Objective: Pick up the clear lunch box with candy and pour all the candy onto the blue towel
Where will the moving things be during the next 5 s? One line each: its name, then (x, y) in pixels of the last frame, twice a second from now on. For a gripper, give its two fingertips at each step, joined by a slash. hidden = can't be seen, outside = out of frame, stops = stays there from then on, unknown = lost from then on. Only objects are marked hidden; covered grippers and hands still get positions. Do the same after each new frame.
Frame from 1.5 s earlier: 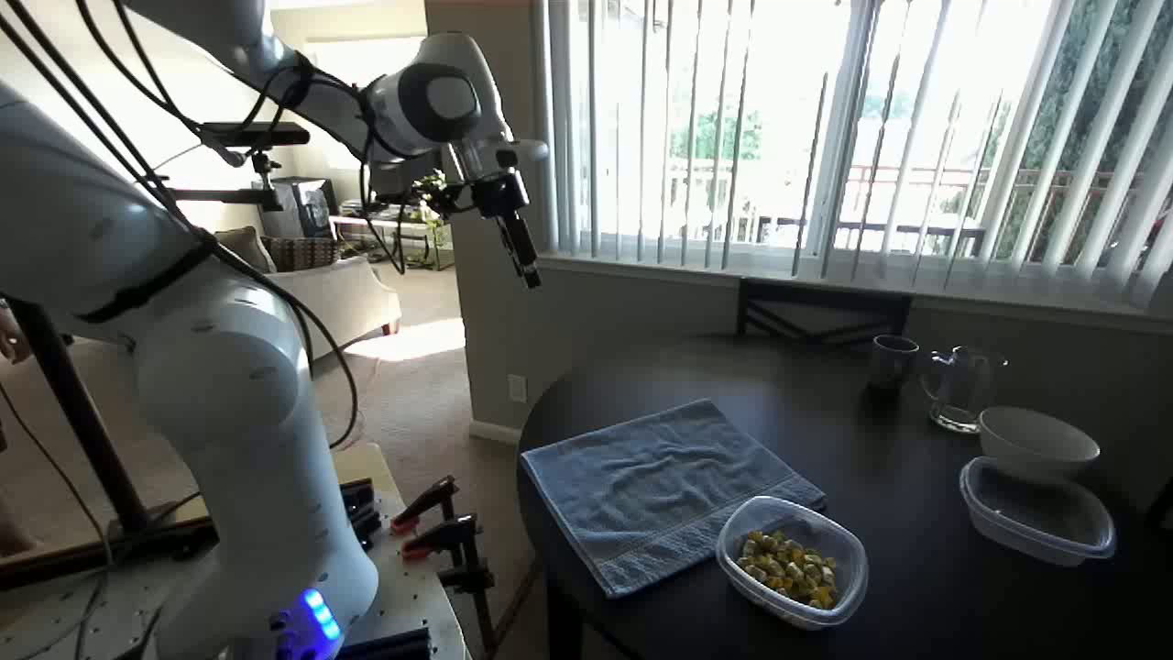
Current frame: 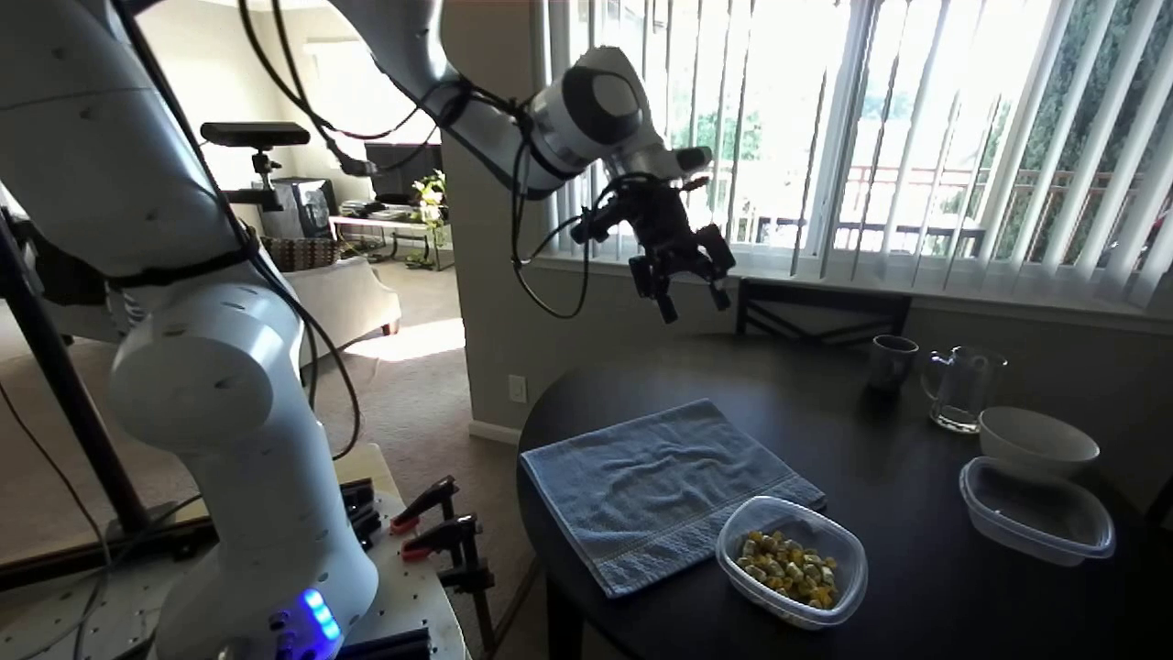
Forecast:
clear plastic lunch box: (792, 561) (792, 561) (792, 561) (792, 561) (792, 561) (797, 560) (799, 559) (799, 559) (803, 560) (817, 564) (820, 545)
pile of gold-wrapped candy: (788, 568) (788, 568) (788, 568) (788, 568) (788, 568) (792, 567) (794, 566) (794, 566) (797, 567) (808, 572) (814, 552)
robot gripper: (671, 321)/(724, 308) (678, 402)/(742, 405) (688, 460)/(760, 474) (704, 484)/(776, 501) (720, 508)/(793, 527) (728, 524)/(802, 547) (718, 528)/(792, 552) (719, 536)/(789, 556) (727, 546)/(779, 561) (750, 557)/(763, 563) (759, 534)/(768, 537)

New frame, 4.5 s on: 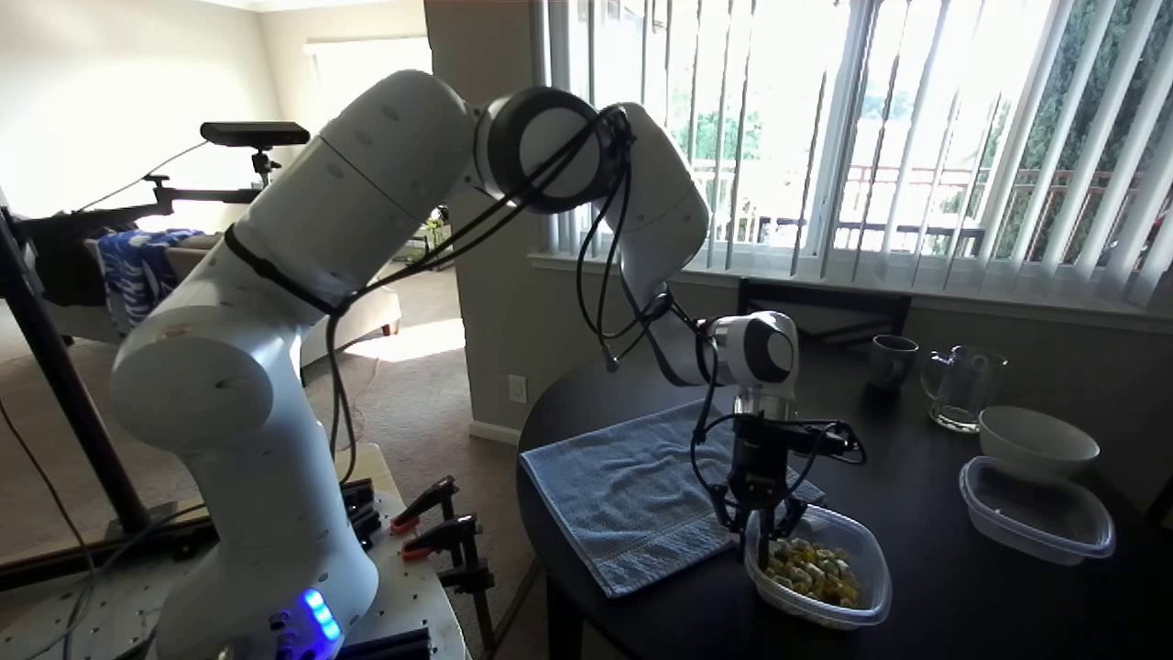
clear plastic lunch box: (817, 565) (820, 543) (789, 508) (748, 469) (707, 430) (695, 429) (687, 433) (712, 417) (739, 403) (764, 389) (772, 378)
pile of gold-wrapped candy: (808, 572) (814, 551) (784, 515) (744, 475) (704, 436) (696, 441) (693, 453) (719, 459) (742, 463) (752, 470) (757, 475)
robot gripper: (751, 557)/(762, 563) (759, 533)/(769, 535) (732, 498)/(741, 499) (697, 459)/(705, 460) (661, 421)/(668, 421) (654, 410)/(661, 410) (651, 403)/(658, 403) (671, 391)/(677, 388) (694, 384)/(699, 379) (726, 383)/(729, 377) (741, 377)/(744, 369)

